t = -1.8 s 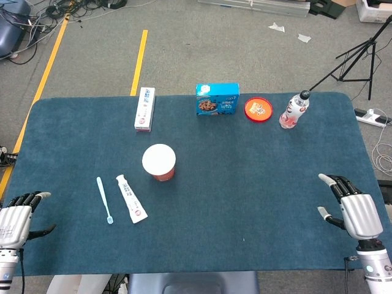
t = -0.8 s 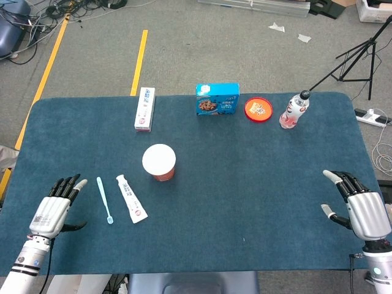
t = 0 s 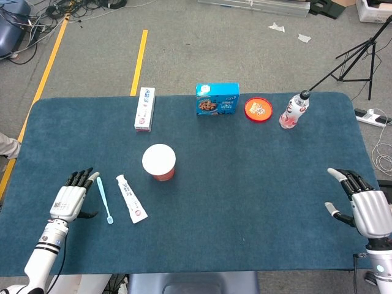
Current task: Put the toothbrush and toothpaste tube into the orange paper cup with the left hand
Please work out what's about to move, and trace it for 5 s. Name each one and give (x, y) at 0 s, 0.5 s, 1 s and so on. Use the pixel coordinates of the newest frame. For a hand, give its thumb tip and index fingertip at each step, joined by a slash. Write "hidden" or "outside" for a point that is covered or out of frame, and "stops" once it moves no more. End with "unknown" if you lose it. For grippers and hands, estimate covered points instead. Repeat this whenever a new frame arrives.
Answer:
left robot hand: (97, 213)/(99, 173) (101, 209)/(102, 171) (107, 206)/(107, 168) (110, 206)/(110, 168) (111, 205)/(112, 169) (111, 206)/(112, 170) (109, 206)/(109, 169) (104, 205)/(104, 169) (99, 205)/(99, 167) stops
right robot hand: (326, 203)/(328, 170) (326, 203)/(329, 170) (326, 204)/(327, 171) (324, 205)/(324, 172) (323, 205)/(323, 172) (322, 205)/(322, 172) (321, 206)/(321, 172) (321, 206)/(320, 173) stops

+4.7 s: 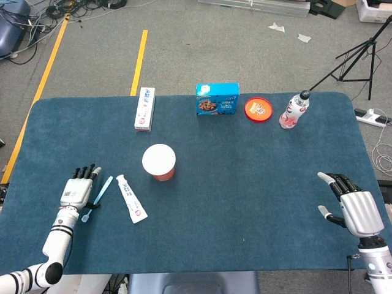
left robot hand: (100, 205)/(100, 168) (96, 204)/(96, 167) (92, 200)/(92, 164) (89, 197)/(89, 160) (96, 196)/(97, 157) (96, 195)/(95, 175) (98, 196)/(97, 182) (103, 197)/(100, 186) (104, 196)/(102, 189) (104, 197)/(103, 191) (106, 196)/(108, 172)

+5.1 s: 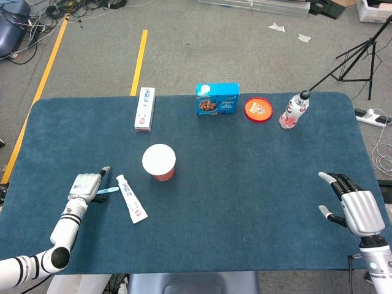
left robot hand: (107, 196)/(108, 168) (104, 197)/(107, 178) (101, 198)/(103, 181) (100, 198)/(100, 183) (99, 198)/(98, 186) (99, 198)/(98, 187) (98, 198)/(96, 188) (99, 197)/(96, 189) (98, 196)/(95, 189) (97, 195)/(94, 189) (95, 194)/(93, 188)

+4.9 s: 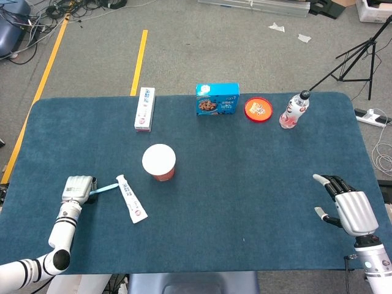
light blue toothbrush: (96, 192) (91, 186) (93, 178) (100, 169) (115, 158) (132, 148) (146, 142) (160, 142) (163, 144) (163, 147) (165, 156)
left robot hand: (96, 195)/(94, 189) (91, 189)/(89, 183) (93, 181)/(91, 175) (100, 171)/(98, 166) (116, 160)/(114, 155) (133, 150)/(130, 145) (147, 144)/(145, 139) (160, 145)/(158, 139) (164, 146)/(162, 141) (165, 149)/(163, 144) (163, 151)/(163, 145)
right robot hand: (316, 208)/(314, 176) (316, 208)/(314, 175) (319, 208)/(319, 174) (324, 207)/(325, 173) (328, 206)/(330, 171) stops

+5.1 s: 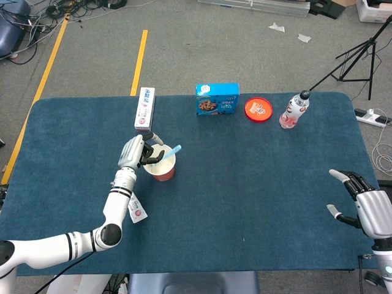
white toothpaste tube: (132, 201) (132, 201) (132, 201) (132, 201) (132, 201) (132, 201) (132, 201) (132, 201) (127, 201) (113, 200) (101, 194)
left robot hand: (163, 151)/(162, 145) (162, 153)/(160, 144) (127, 163)/(127, 147) (100, 182)/(104, 165) (97, 199)/(107, 192) (111, 206)/(124, 198) (123, 207)/(137, 198) (126, 208)/(139, 196) (121, 209)/(134, 197) (108, 212)/(120, 200) (94, 208)/(103, 198)

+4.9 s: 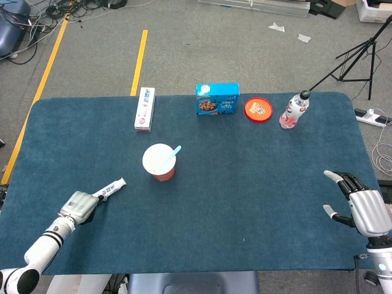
white toothpaste tube: (101, 195) (99, 193) (99, 193) (99, 193) (99, 193) (99, 193) (99, 193) (99, 194) (99, 196) (96, 193) (90, 188)
left robot hand: (95, 208)/(105, 198) (92, 205)/(100, 195) (102, 202)/(102, 183) (109, 198)/(107, 179) (111, 197)/(108, 182) (113, 196)/(110, 184) (113, 195)/(108, 186) (113, 195)/(107, 187) (113, 196)/(105, 189) (106, 193)/(98, 187) (99, 186)/(90, 182)

